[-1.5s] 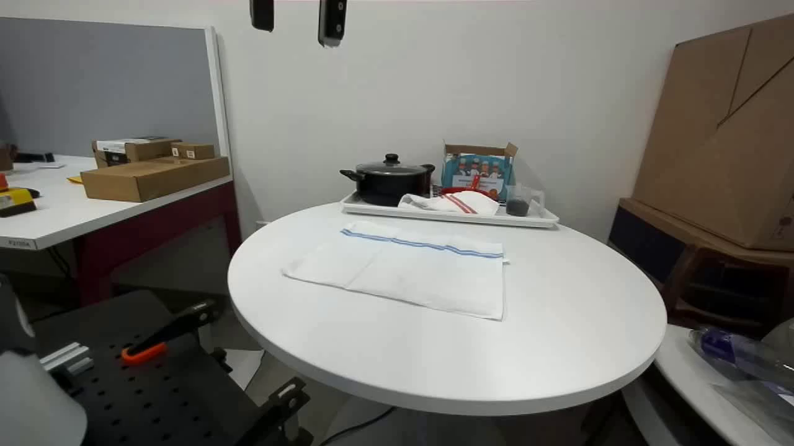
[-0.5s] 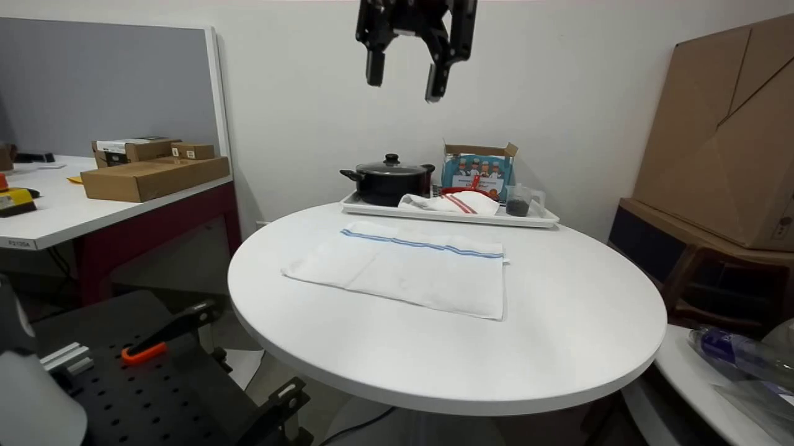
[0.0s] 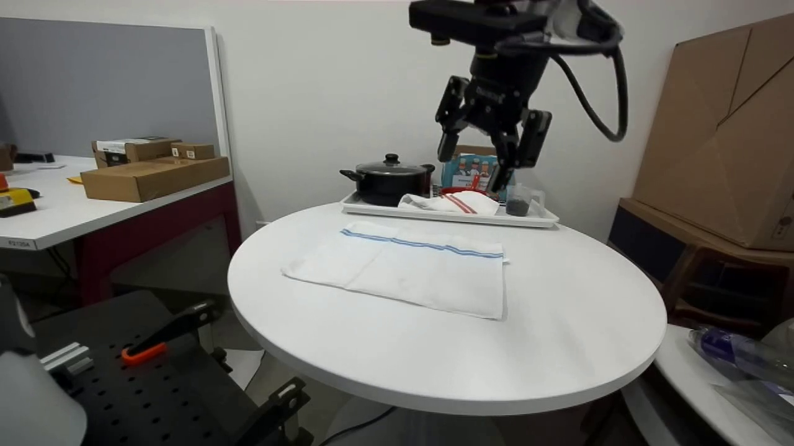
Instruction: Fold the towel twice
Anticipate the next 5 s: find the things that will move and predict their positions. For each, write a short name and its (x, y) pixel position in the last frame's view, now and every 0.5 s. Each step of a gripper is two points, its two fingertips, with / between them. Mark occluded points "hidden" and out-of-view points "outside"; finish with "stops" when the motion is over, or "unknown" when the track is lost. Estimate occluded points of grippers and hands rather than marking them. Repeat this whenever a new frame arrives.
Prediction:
white towel with blue stripes: (403, 268) (403, 268) (403, 268) (403, 268) (403, 268) (403, 267) (400, 264) (398, 260) (390, 258) (370, 259) (351, 261)
gripper: (490, 193)/(445, 164) (503, 266)/(464, 229) (491, 290)/(457, 255) (506, 306)/(472, 270) (522, 320)/(489, 282) (508, 326)/(481, 292) (494, 310)/(485, 297) (490, 291)/(488, 288) (473, 236)/(471, 234) (417, 195)/(414, 192) (328, 221)/(325, 220)

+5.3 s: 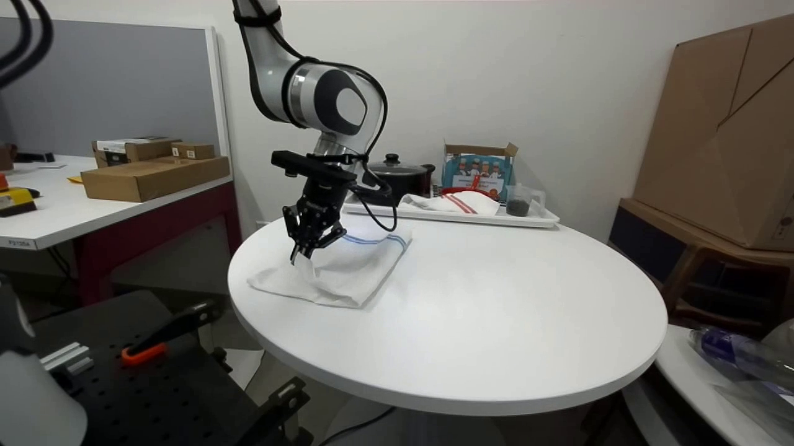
white towel with blue stripes: (335, 264) (333, 279) (333, 280) (333, 280) (333, 280) (333, 280) (333, 280) (333, 280) (333, 280) (331, 281) (325, 282)
gripper: (301, 265)/(298, 263) (322, 297)/(305, 289) (332, 302)/(291, 282) (307, 303)/(260, 281) (317, 293)/(279, 268) (359, 286)/(326, 258) (390, 291)/(358, 260) (408, 311)/(377, 279) (395, 324)/(369, 295) (386, 314)/(378, 304) (363, 304)/(360, 301)

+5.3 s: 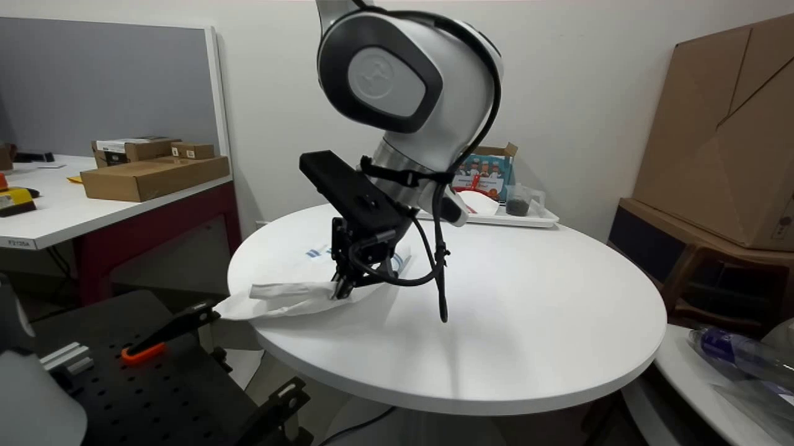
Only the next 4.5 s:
white towel with blue stripes: (316, 280) (323, 268) (347, 238) (360, 237) (372, 236) (381, 236) (377, 238) stops
gripper: (338, 298)/(336, 296) (348, 238)/(345, 235) (371, 185)/(369, 182) (399, 190)/(398, 188) (414, 189)/(413, 186) (398, 182)/(398, 180) (375, 191)/(374, 190) (378, 212)/(378, 200) (391, 218)/(390, 192) (340, 223)/(332, 197)

